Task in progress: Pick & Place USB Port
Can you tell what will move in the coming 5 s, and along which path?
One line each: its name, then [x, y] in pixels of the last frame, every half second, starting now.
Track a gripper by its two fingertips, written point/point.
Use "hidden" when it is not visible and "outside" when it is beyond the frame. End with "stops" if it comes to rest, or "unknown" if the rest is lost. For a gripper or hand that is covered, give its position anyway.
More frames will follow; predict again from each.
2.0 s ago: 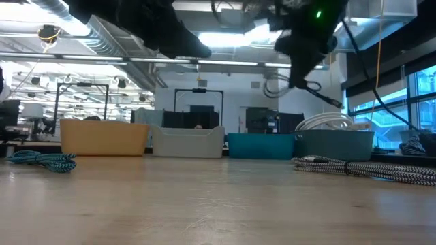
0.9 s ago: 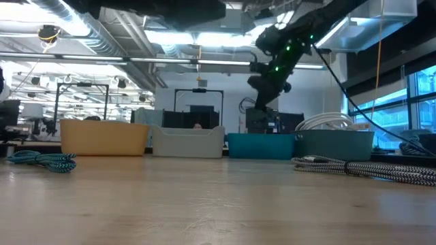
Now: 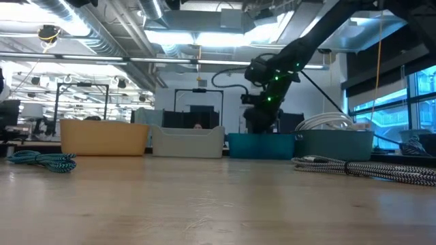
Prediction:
black-and-white braided cable: [367, 170] [367, 170] [367, 170] [367, 170] [367, 170] [366, 170] [351, 138] [317, 59] hidden hidden hidden
robot's left gripper: outside [218, 5]/[220, 1] [216, 18]/[217, 16] [214, 20]/[215, 18] [214, 20]/[215, 18] [214, 21]/[215, 18] [214, 23]/[215, 20] [211, 31]/[212, 27] outside outside outside
robot's right gripper: [253, 139]/[256, 137] [269, 102]/[273, 102] [323, 81]/[326, 87] [419, 114]/[429, 117] [396, 119]/[403, 128] [383, 163]/[388, 168] [379, 176]/[379, 176] [342, 80]/[342, 80] outside outside outside

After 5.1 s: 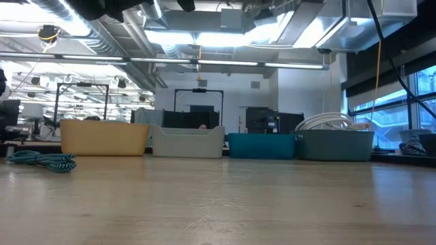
black-and-white braided cable: hidden hidden [207, 46] [200, 95] [194, 135] hidden hidden hidden hidden hidden hidden
robot's left gripper: outside outside [215, 43]/[215, 43] [190, 111]/[190, 112] [189, 145]/[189, 145] [183, 134]/[180, 141] [190, 18]/[181, 3] [135, 10]/outside stops
robot's right gripper: outside outside [289, 27]/[294, 26] [289, 27]/[293, 26] [289, 28]/[293, 27] [292, 30]/[297, 29] [353, 60]/[356, 59] outside outside outside outside

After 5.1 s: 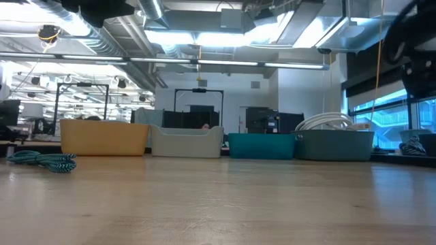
black bundled cable: hidden [426, 151] [333, 102] [271, 81] [261, 109] hidden hidden hidden hidden hidden hidden
robot's left gripper: [135, 11]/[128, 1] [135, 11]/[128, 1] [135, 11]/[128, 1] [135, 11]/[128, 1] [135, 11]/[128, 1] [135, 11]/[128, 1] [135, 11]/[128, 1] [135, 11]/[129, 1] [135, 11]/[129, 1] [136, 9]/outside [133, 54]/[125, 50]
robot's right gripper: outside outside [320, 103]/[320, 103] [265, 75]/[265, 75] [256, 113]/[256, 113] [260, 135]/[260, 135] [259, 141]/[259, 141] [255, 139]/[258, 137] [254, 75]/[256, 78] [315, 37]/[313, 45] [320, 48]/[318, 55]

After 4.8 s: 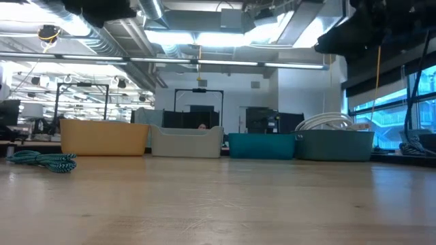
teal braided cable: [42, 161] [42, 161] [42, 161] [85, 138] [165, 95] [176, 101] hidden hidden hidden hidden hidden
robot's left gripper: [137, 14]/[132, 6] [117, 90]/[103, 87] [63, 147]/[35, 146] [57, 167]/[53, 168] [171, 96]/[170, 97] [182, 105]/[182, 106] [192, 137]/[192, 138] [196, 139]/[196, 141] [210, 87]/[212, 85] [207, 1]/outside [177, 5]/outside
robot's right gripper: [317, 41]/[314, 48] [322, 49]/[319, 56] [321, 51]/[318, 57] [319, 54]/[318, 59] stops

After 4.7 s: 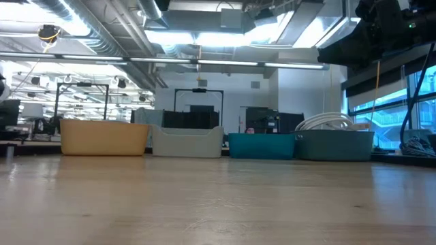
robot's left gripper: outside [152, 23]/[143, 15] [128, 29]/[119, 21] [118, 43]/[109, 35] [117, 58]/[109, 52] stops
robot's right gripper: [319, 54]/[318, 59] [319, 54]/[318, 59] [319, 54]/[318, 59] [319, 54]/[318, 59] [319, 54]/[318, 59] [319, 54]/[318, 59] [319, 54]/[318, 59] [336, 45]/[329, 51] [344, 38]/[337, 45] stops

